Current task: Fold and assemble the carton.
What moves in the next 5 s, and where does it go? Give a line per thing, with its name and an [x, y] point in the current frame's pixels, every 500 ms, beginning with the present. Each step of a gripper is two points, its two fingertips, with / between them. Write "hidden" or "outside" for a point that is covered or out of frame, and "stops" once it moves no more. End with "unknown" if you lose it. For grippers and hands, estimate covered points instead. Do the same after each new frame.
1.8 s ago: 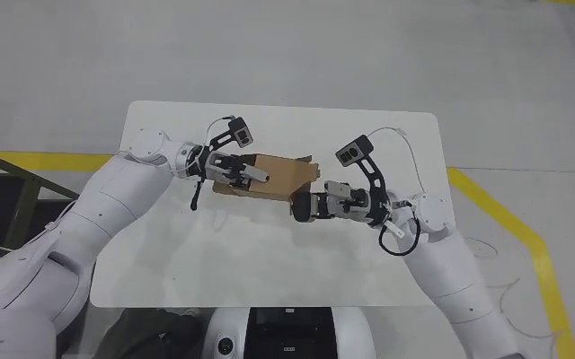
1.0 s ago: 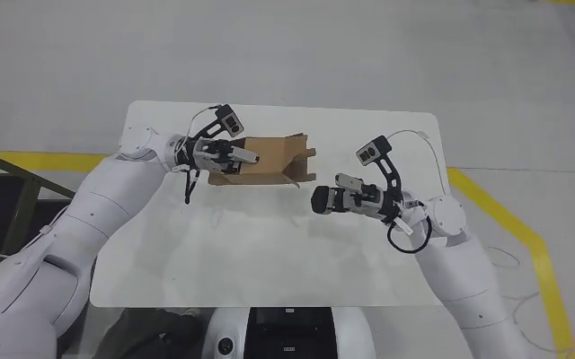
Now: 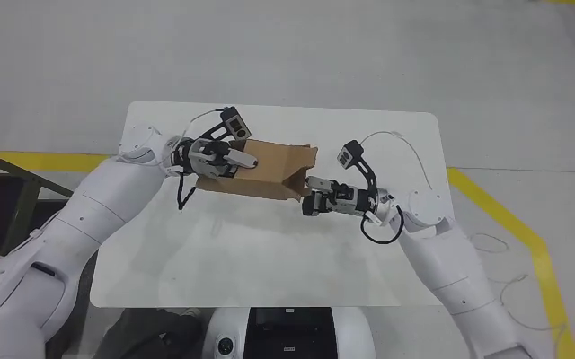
brown cardboard carton: [260, 170] [262, 172] [264, 175] [262, 172] [258, 165] [262, 168] [264, 176] [260, 179] [259, 182] stops
robot's left gripper: [259, 165]/[259, 165] [263, 169]/[263, 168] [266, 170]/[266, 170] [265, 167]/[265, 167] [256, 160]/[255, 160] [267, 166]/[267, 165] [269, 171]/[269, 170] [267, 171]/[267, 170] [266, 171]/[266, 171] [265, 174]/[265, 174] [268, 177]/[267, 176]
robot's right gripper: [309, 180]/[300, 202] [301, 182]/[293, 203] [288, 188]/[286, 206] [294, 183]/[290, 202] [328, 183]/[298, 202] [334, 179]/[292, 197] [329, 184]/[288, 202] [332, 183]/[287, 201] [370, 152]/[318, 170] [374, 145]/[311, 172] [371, 142]/[308, 172]

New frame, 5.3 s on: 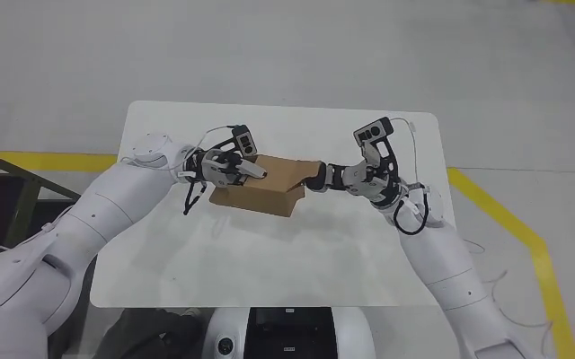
brown cardboard carton: [261, 184] [259, 184] [259, 181] [259, 179] [257, 181] [257, 184] [256, 193] [255, 196] [253, 197] [251, 194] [251, 193]
robot's left gripper: [268, 177]/[268, 176] [268, 175]/[268, 175] [268, 176]/[268, 176] [265, 170]/[265, 170] [266, 174]/[266, 173] [264, 174]/[264, 174] [265, 185]/[265, 184] [265, 188]/[265, 188] [264, 189]/[264, 189] [264, 186]/[264, 185] [263, 183]/[263, 182]
robot's right gripper: [367, 145]/[305, 172] [348, 153]/[294, 177] [338, 158]/[290, 172] [337, 167]/[287, 178] [327, 167]/[279, 182] [364, 164]/[323, 159] [326, 162]/[325, 142] [313, 176]/[320, 145] [301, 197]/[314, 158] [296, 203]/[313, 163] [289, 199]/[309, 162]

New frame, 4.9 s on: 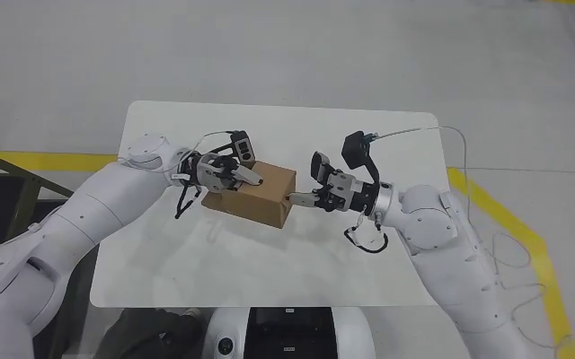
brown cardboard carton: [251, 193] [250, 192] [250, 191] [250, 190] [249, 189] [248, 188] [248, 188] [249, 188] [257, 184] [262, 179] [249, 191]
robot's left gripper: [264, 184]/[263, 183] [262, 182]/[262, 181] [261, 180]/[261, 179] [261, 180]/[261, 179] [261, 180]/[261, 179] [261, 180]/[261, 179] [261, 180]/[261, 179] [261, 180]/[261, 179] [270, 178]/[270, 177] [288, 175]/[288, 174] [272, 190]/[273, 190]
robot's right gripper: [289, 201]/[307, 163] [290, 200]/[310, 162] [284, 205]/[304, 166] [286, 200]/[307, 163] [287, 196]/[308, 161] [279, 196]/[302, 162] [280, 194]/[302, 160] [286, 195]/[309, 161] [311, 198]/[332, 161] [316, 205]/[340, 161] [317, 211]/[341, 165]

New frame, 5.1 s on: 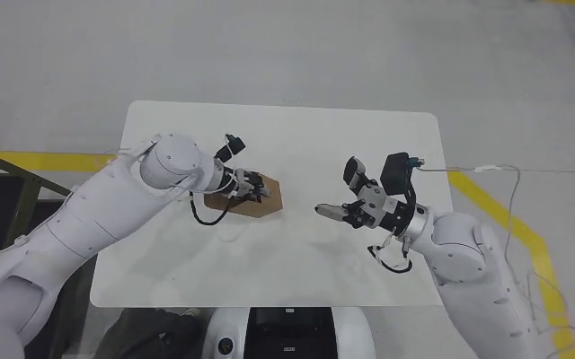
brown cardboard carton: [245, 194] [245, 201] [261, 198] [273, 196] stops
robot's left gripper: [270, 193]/[270, 193] [264, 202]/[274, 199] [278, 190]/[321, 177] [299, 166]/[325, 145] [260, 115]/[268, 106] [221, 123]/[238, 144] [182, 122]/[203, 158] stops
robot's right gripper: [317, 212]/[341, 166] [317, 212]/[341, 169] [326, 205]/[349, 166] [321, 208]/[344, 168] [318, 210]/[341, 168] [303, 213]/[328, 170] [282, 207]/[315, 165] [277, 203]/[315, 162] [274, 211]/[314, 168] [250, 224]/[290, 183] [248, 214]/[292, 181]

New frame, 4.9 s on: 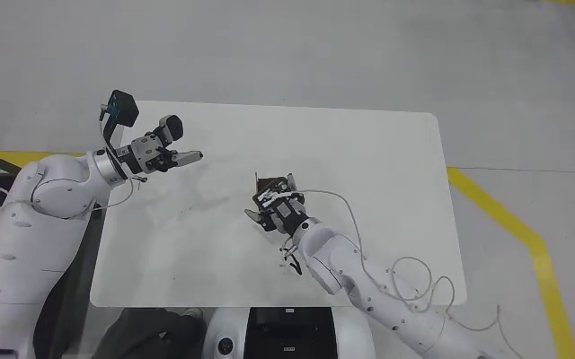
brown cardboard carton: [273, 196] [279, 192] [281, 190] [283, 187] [295, 183] [313, 176] [316, 175] [318, 174] [332, 176] [333, 177] [341, 183]
robot's right gripper: [245, 214]/[289, 180] [269, 207]/[316, 182] [273, 213]/[319, 187] [263, 201]/[310, 178] [291, 198]/[340, 183] [329, 182]/[381, 177] [303, 192]/[354, 175] [305, 179]/[358, 171] [337, 183]/[392, 183] [324, 178]/[372, 175] [355, 176]/[369, 177]

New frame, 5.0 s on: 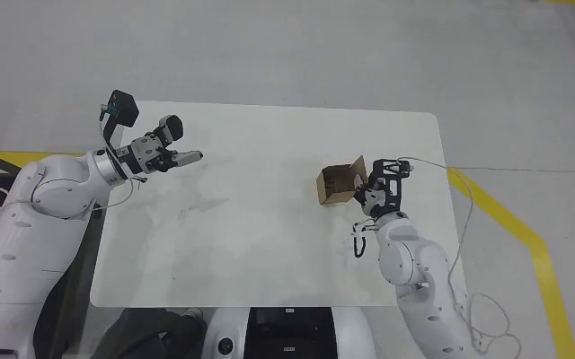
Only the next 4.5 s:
brown cardboard carton: [341, 183] [341, 183] [339, 183] [336, 179] [317, 178] [292, 181] [287, 182] [297, 166] [307, 157] [300, 170]
robot's left gripper: [181, 122]/[202, 158] [181, 122]/[202, 158] [181, 122]/[202, 158] [181, 122]/[202, 158] [181, 122]/[202, 158] [181, 122]/[202, 158] [181, 122]/[202, 158] [180, 121]/[202, 157] [206, 145]/[222, 201] [224, 162]/[232, 227]
robot's right gripper: [355, 176]/[369, 177] [347, 174]/[362, 173] [346, 178]/[356, 177] [349, 176]/[349, 176] [330, 166]/[330, 166] [302, 174]/[302, 174] [299, 175]/[299, 175] [300, 170]/[300, 170] [317, 161]/[317, 161] [308, 173]/[308, 173]

